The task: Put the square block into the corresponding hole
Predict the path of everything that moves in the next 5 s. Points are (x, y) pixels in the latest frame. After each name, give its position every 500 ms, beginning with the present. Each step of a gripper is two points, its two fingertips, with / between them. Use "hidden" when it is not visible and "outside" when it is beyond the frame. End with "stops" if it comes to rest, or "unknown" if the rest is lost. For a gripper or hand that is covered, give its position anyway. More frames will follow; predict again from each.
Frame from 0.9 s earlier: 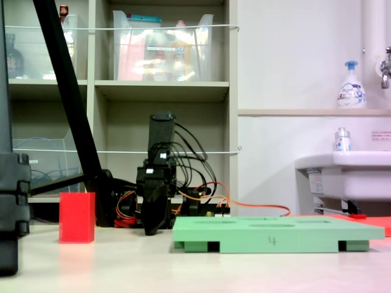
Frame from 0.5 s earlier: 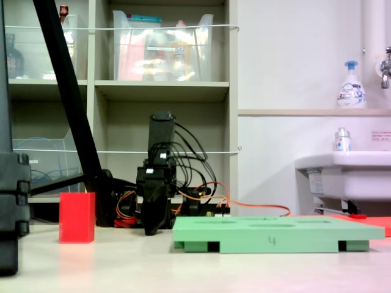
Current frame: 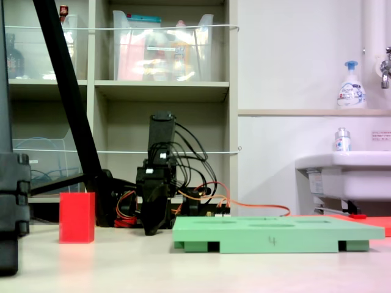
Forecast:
red square block: (77, 218) (77, 218) (77, 218) (77, 218) (77, 218) (81, 217) (88, 215) (95, 214) (167, 204) (240, 193) (285, 190)
gripper: (161, 260)/(160, 241) (136, 258)/(140, 242) (137, 213)/(148, 206) (124, 169)/(140, 160) (117, 184)/(129, 188) (116, 195)/(124, 206) (116, 212)/(120, 221) (120, 205)/(125, 211) (165, 171)/(193, 170) (232, 178)/(264, 177) (252, 195)/(283, 195)

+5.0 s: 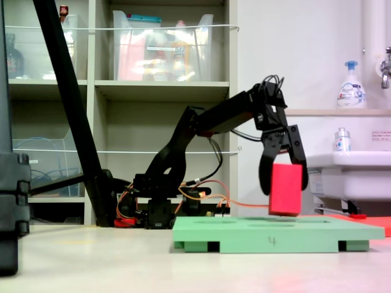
red square block: (285, 190) (300, 193) (310, 197) (312, 201) (313, 211) (314, 217) stops
gripper: (252, 195)/(283, 195) (266, 201)/(296, 199) (277, 207)/(306, 204) (277, 211)/(307, 209) (277, 226)/(307, 224) (256, 220)/(316, 213) (213, 137)/(275, 114) (150, 112)/(166, 70) (149, 176)/(156, 157) (159, 253)/(158, 228) (162, 259)/(162, 238)

